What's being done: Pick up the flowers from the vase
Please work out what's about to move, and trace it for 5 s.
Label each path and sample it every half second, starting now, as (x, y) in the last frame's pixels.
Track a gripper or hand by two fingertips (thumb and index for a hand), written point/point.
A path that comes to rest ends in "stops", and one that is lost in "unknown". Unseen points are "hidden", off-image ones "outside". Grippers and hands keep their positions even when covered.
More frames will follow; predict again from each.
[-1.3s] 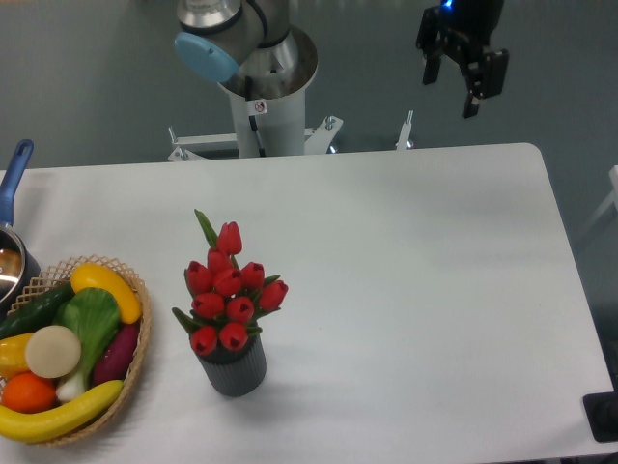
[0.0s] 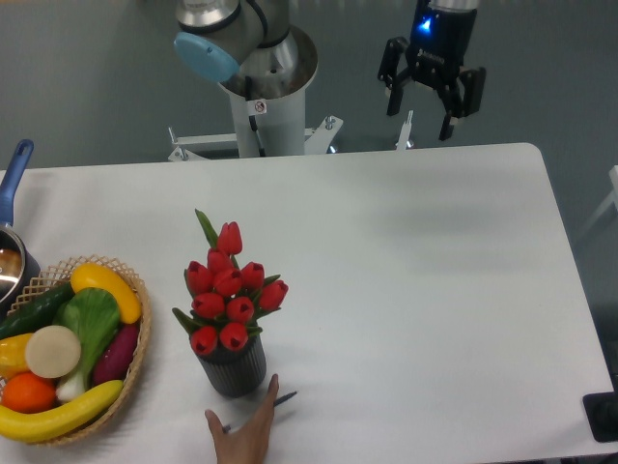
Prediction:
red tulip bouquet: (227, 297) (215, 287) (202, 279) stops
dark grey ribbed vase: (229, 349) (217, 340) (208, 332) stops
human hand: (209, 413)/(275, 376) (203, 380)/(259, 354) (194, 374)/(249, 348) outside outside outside outside outside outside outside outside
gripper: (442, 137)/(393, 115) (428, 150)/(378, 127) (408, 182)/(358, 156) (367, 244)/(322, 213) (295, 266)/(257, 228) (273, 284)/(236, 241) (249, 302)/(218, 257) (229, 312)/(201, 265) (215, 328)/(190, 279) (201, 324)/(186, 292) (200, 318)/(188, 296)

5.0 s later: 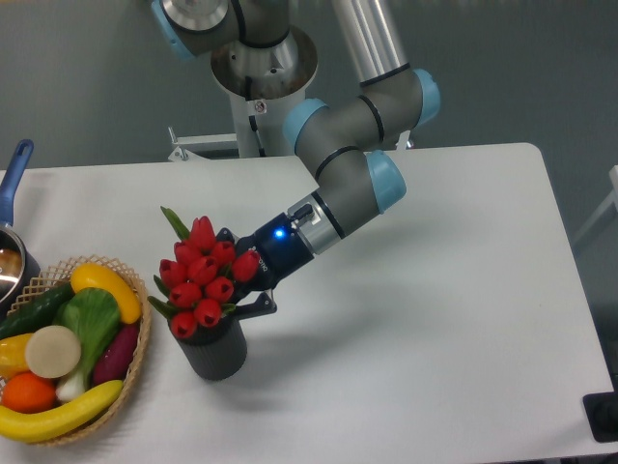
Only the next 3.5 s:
red tulip bouquet: (203, 280) (197, 266) (191, 252) (188, 230) (192, 201) (230, 177) (360, 163) (465, 165)
gripper: (200, 318)/(188, 296) (196, 315)/(183, 292) (192, 300)/(177, 275) (184, 277)/(166, 251) (190, 255)/(170, 230) (225, 236)/(201, 211) (343, 212)/(312, 192) (474, 210)/(438, 195)

